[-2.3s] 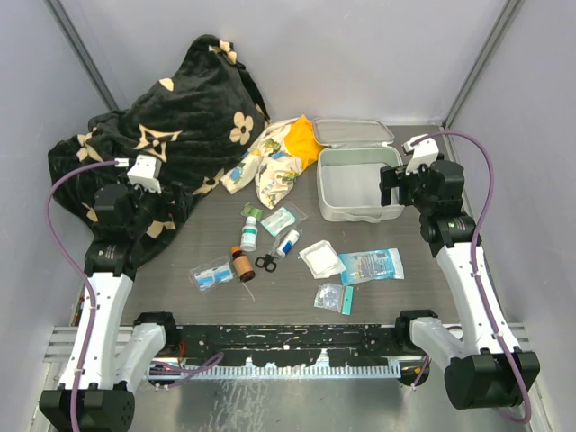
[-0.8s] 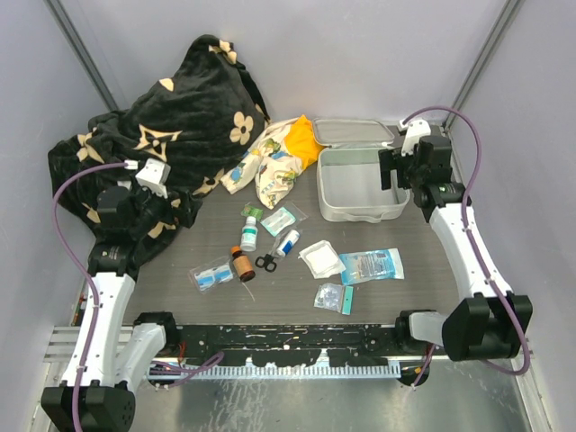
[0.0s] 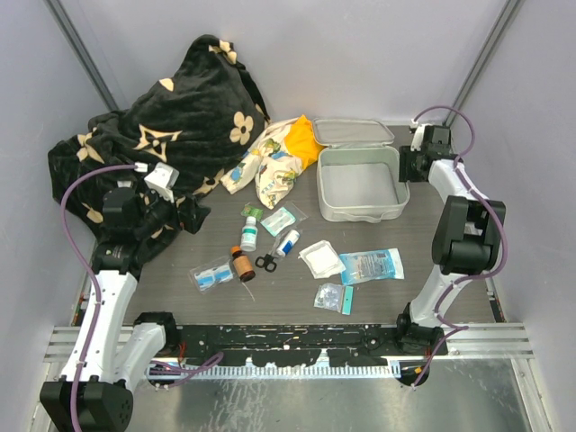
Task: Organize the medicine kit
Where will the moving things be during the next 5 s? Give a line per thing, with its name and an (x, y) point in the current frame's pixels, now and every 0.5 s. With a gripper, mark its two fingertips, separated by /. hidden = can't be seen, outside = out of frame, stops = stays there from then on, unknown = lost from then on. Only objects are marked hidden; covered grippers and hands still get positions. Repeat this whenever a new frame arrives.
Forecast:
grey medicine case with lid: (359, 171) (358, 172) (359, 183) (359, 185) (359, 185) (359, 185) (354, 186) stops
left gripper: (176, 226)/(194, 233) (177, 227)/(195, 234) (179, 228)/(196, 235) (180, 228)/(197, 235) (182, 229)/(200, 237) (183, 229)/(201, 237) (195, 252)/(213, 256) (202, 268)/(212, 280) (203, 270)/(205, 292) stops
right gripper: (401, 181)/(412, 181) (399, 196)/(406, 196) (393, 220)/(403, 221) (386, 189)/(403, 192) (384, 168)/(403, 178) (385, 190)/(404, 197) (381, 195)/(398, 202) (380, 192)/(397, 201) (382, 189)/(400, 198) (381, 187)/(398, 197) (380, 185)/(396, 196)

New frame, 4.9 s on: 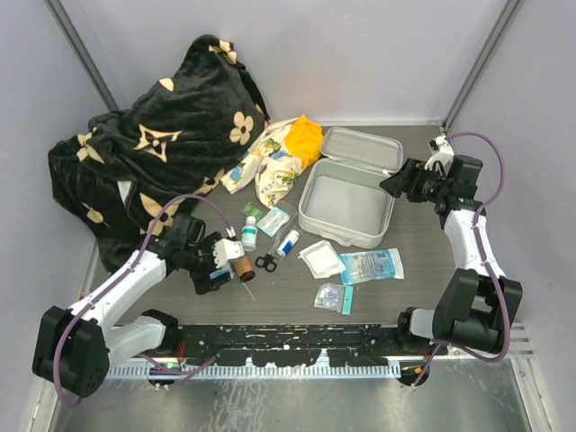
clear bag of blue wipes: (212, 274) (212, 274) (208, 270) (203, 241) hidden hidden (283, 180) (309, 179) (329, 184) stops
left gripper: (204, 270)/(206, 293) (203, 273)/(204, 291) (197, 275)/(198, 280) (200, 244)/(201, 249) (252, 214)/(253, 218) (255, 213)/(256, 217) (252, 213)/(258, 235) (246, 209)/(255, 235) stops
right gripper: (380, 185)/(396, 196) (379, 186)/(396, 197) (371, 186)/(389, 197) (320, 183)/(340, 193) (271, 188)/(285, 195) (270, 191)/(273, 196) (290, 177)/(293, 180) (321, 177)/(324, 180) (339, 183)/(342, 186) (339, 181)/(342, 184) (337, 175)/(347, 181)

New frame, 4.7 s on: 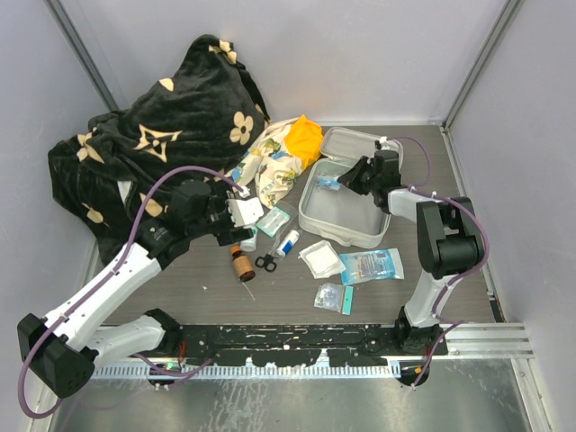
clear bag of teal bandages: (276, 219) (276, 219) (276, 219) (276, 219) (276, 219) (276, 219) (276, 219) (276, 219) (277, 216) (280, 199) (279, 192)
left gripper: (242, 210)/(252, 236) (241, 212)/(251, 238) (240, 215)/(253, 238) (245, 218)/(259, 236) (251, 226)/(268, 214) (262, 227)/(283, 206) (269, 228)/(291, 212) (273, 226)/(286, 218) (275, 222)/(280, 218) (273, 205)/(275, 202) (274, 195)/(276, 192)
right gripper: (337, 179)/(340, 182) (338, 172)/(352, 181) (343, 171)/(363, 179) (345, 199)/(368, 204) (353, 198)/(375, 205) (358, 197)/(380, 205) (360, 196)/(383, 205) (360, 196)/(383, 205) (360, 196)/(383, 205) (357, 195)/(380, 204) (338, 188)/(357, 200)

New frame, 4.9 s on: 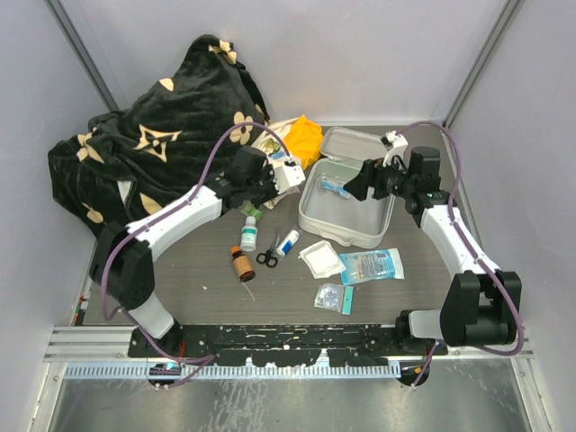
clear bag of teal bandages: (279, 192) hidden hidden hidden (301, 191) (323, 183) (333, 179) (332, 178) (333, 180) stops
left gripper: (273, 193)/(275, 191) (284, 205)/(284, 201) (284, 211)/(284, 207) (283, 213)/(283, 210) (284, 224)/(283, 198) (283, 232)/(280, 190) (281, 234)/(278, 189) (280, 235)/(277, 190) (280, 236)/(276, 190) (280, 237)/(275, 191) (282, 233)/(271, 191)
right gripper: (344, 188)/(364, 200) (302, 189)/(315, 198) (299, 188)/(309, 197) (299, 193)/(303, 198) (307, 190)/(309, 193) (333, 183)/(335, 186) (343, 179)/(346, 182) (342, 179)/(345, 181) (343, 178)/(350, 182) (346, 177)/(358, 184) (350, 177)/(367, 185)

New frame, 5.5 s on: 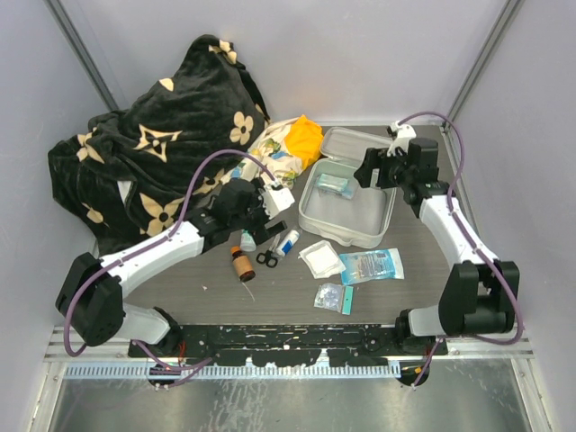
white gauze packet: (321, 259) (321, 259) (321, 259) (321, 259) (320, 258) (318, 256) (309, 250) (308, 259) (308, 270) stops
left gripper: (284, 226)/(265, 190) (277, 224)/(255, 192) (268, 219)/(243, 190) (254, 209)/(227, 185) (250, 206)/(223, 183) (246, 203)/(219, 182) stops
right gripper: (356, 177)/(375, 186) (342, 224)/(362, 235) (325, 250)/(347, 264) (302, 264)/(327, 281) (306, 262)/(322, 273) (311, 258)/(319, 264) (309, 252)/(316, 257) (305, 254)/(320, 265) (301, 257)/(326, 276) (303, 250)/(320, 270) (306, 254)/(315, 268)

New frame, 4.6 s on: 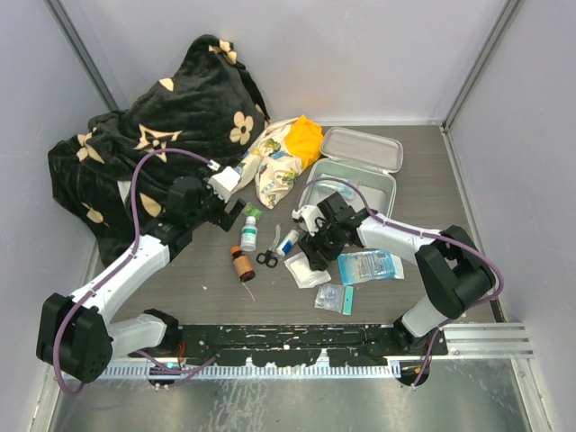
white gauze packet: (308, 270) (308, 268) (309, 260) (329, 223) (358, 198) (369, 202) stops
left gripper: (243, 202)/(216, 181) (243, 202)/(216, 181) (243, 202)/(216, 181) (243, 202)/(217, 181) (244, 204)/(218, 183) (244, 205)/(219, 184) (244, 206)/(219, 184) (244, 206)/(219, 185) (244, 207)/(218, 185) (241, 210)/(217, 189) (244, 222)/(221, 202)
right gripper: (303, 249)/(320, 269) (307, 253)/(315, 266) (311, 249)/(316, 254) (330, 212)/(334, 215) (358, 186)/(362, 188) (369, 191)/(373, 192) (369, 188)/(373, 190) (367, 186)/(374, 188) (353, 185)/(376, 192) (351, 175)/(377, 186) (336, 206)/(356, 214)

